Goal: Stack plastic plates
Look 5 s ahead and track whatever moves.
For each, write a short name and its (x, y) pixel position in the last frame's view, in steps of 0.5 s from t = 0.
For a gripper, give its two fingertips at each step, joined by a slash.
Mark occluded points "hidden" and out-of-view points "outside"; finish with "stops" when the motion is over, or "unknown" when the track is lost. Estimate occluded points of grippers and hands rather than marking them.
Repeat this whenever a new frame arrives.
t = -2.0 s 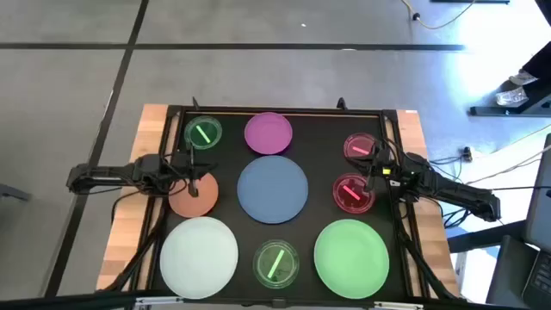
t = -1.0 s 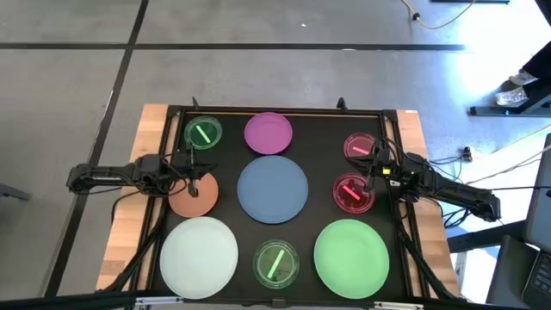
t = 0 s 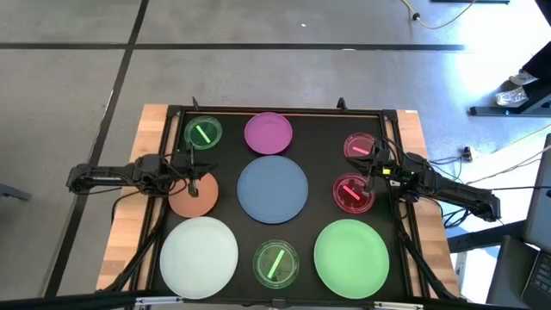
left gripper: (218, 164)/(218, 165) (218, 164)/(218, 165) (214, 160)/(214, 162) (211, 156)/(211, 158) (232, 172)/(232, 174) (253, 181)/(253, 183) (252, 198)/(249, 205) (238, 207)/(234, 219) (232, 214)/(227, 224) (226, 220)/(220, 230) (224, 226)/(222, 229)
right gripper: (346, 158)/(346, 160) (346, 158)/(346, 160) (346, 158)/(346, 160) (352, 154)/(352, 156) (354, 153)/(354, 154) (349, 152)/(349, 154) (341, 152)/(341, 154) (336, 151)/(336, 153) stops

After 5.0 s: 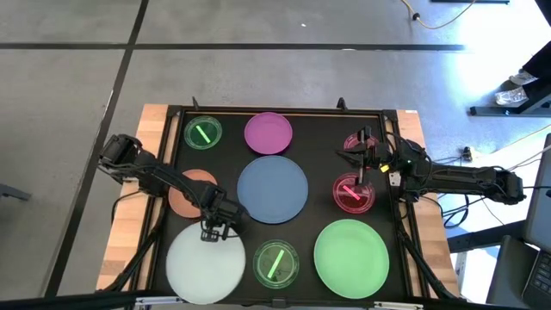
large white plate: (206, 263) (211, 268) (225, 260) (246, 237) (263, 202) (268, 183) (268, 186) (268, 189) (270, 193) stops
left gripper: (224, 226)/(222, 229) (226, 230)/(224, 232) (230, 219)/(228, 222) (234, 200)/(233, 203) (241, 173)/(240, 176) (243, 158)/(243, 160) (243, 159)/(243, 162) (244, 163)/(244, 166) (247, 164)/(246, 172) (257, 181)/(257, 191) (256, 198)/(255, 207)
right gripper: (336, 151)/(336, 152) (336, 151)/(336, 152) (336, 151)/(336, 152) (336, 150)/(336, 152) (336, 150)/(336, 152) (336, 150)/(336, 152) (336, 149)/(336, 151) (336, 149)/(336, 151) (336, 149)/(336, 151) (334, 151)/(334, 153) (325, 168)/(325, 171)

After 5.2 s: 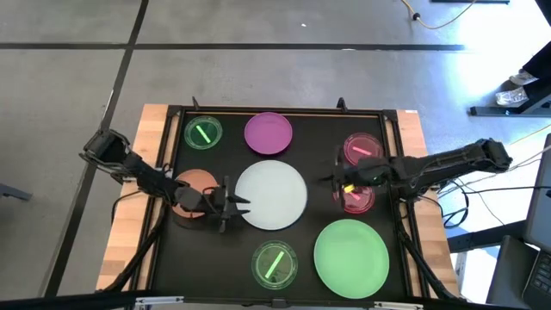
large light green plate: (351, 259) (351, 259) (351, 259) (351, 260) (351, 261) (322, 248) (295, 210) (271, 194) (273, 197) stops
right gripper: (319, 178)/(319, 182) (327, 196)/(329, 204) (332, 210)/(335, 219) (334, 217)/(336, 223) (336, 225)/(337, 227) (328, 210)/(329, 213) (313, 177)/(314, 180) (290, 164)/(290, 166) (287, 168)/(287, 171) (283, 162)/(283, 171) (309, 181)/(311, 191)

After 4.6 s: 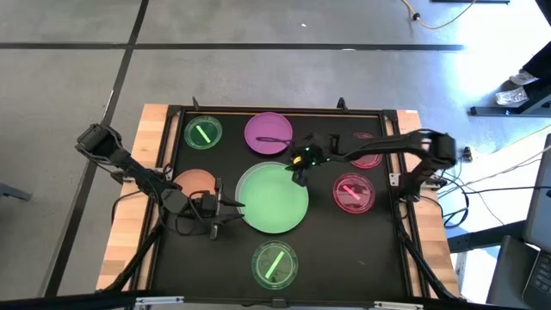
small purple plate: (268, 133) (268, 133) (268, 133) (268, 133) (268, 133) (268, 133) (266, 131) (262, 123) (266, 146) (272, 177) (274, 193)
left gripper: (245, 205)/(244, 215) (247, 208)/(246, 218) (251, 202)/(251, 212) (253, 175)/(254, 184) (253, 150)/(256, 158) (253, 144)/(258, 152) (253, 145)/(256, 149) (252, 140)/(253, 143) (253, 163)/(255, 166) (256, 194)/(257, 196) (257, 207)/(257, 210)
right gripper: (286, 159)/(286, 169) (315, 187)/(317, 196) (318, 209)/(320, 219) (310, 192)/(311, 202) (304, 178)/(305, 189) stops

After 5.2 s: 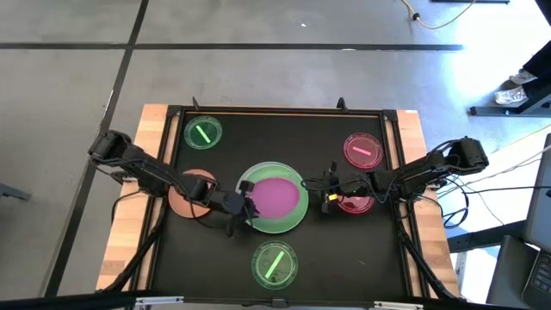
small orange plate: (193, 193) (193, 193) (193, 193) (193, 193) (193, 193) (196, 185) (199, 177) (247, 187) (268, 193) (270, 195) (271, 196)
left gripper: (257, 210)/(257, 214) (245, 206)/(245, 214) (218, 201)/(222, 209) (209, 201)/(215, 209) (203, 208)/(209, 215) (204, 202)/(208, 207) (205, 197)/(208, 199) (242, 208)/(245, 210) (259, 213)/(262, 216) (261, 214)/(266, 219) (258, 214)/(264, 221)

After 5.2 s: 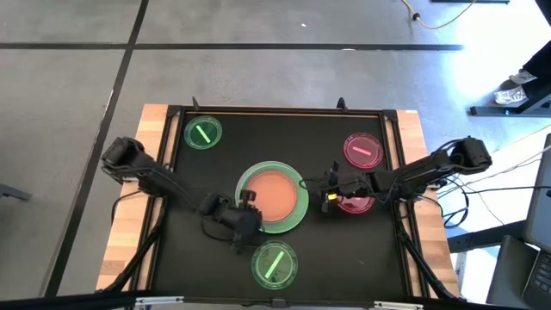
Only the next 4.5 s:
translucent red plate: (354, 193) (354, 193) (354, 193) (352, 189) (335, 184) (309, 186) (279, 192) (271, 193) stops
left gripper: (256, 214)/(262, 221) (244, 214)/(249, 221) (247, 216)/(246, 226) stops
right gripper: (308, 179)/(309, 189) (325, 201)/(324, 212) (341, 201)/(336, 210) (341, 203)/(339, 206) (333, 201)/(332, 204) (314, 203)/(313, 206) (287, 208)/(286, 211) (279, 205)/(280, 212) (295, 196)/(296, 206) (324, 185)/(325, 195)

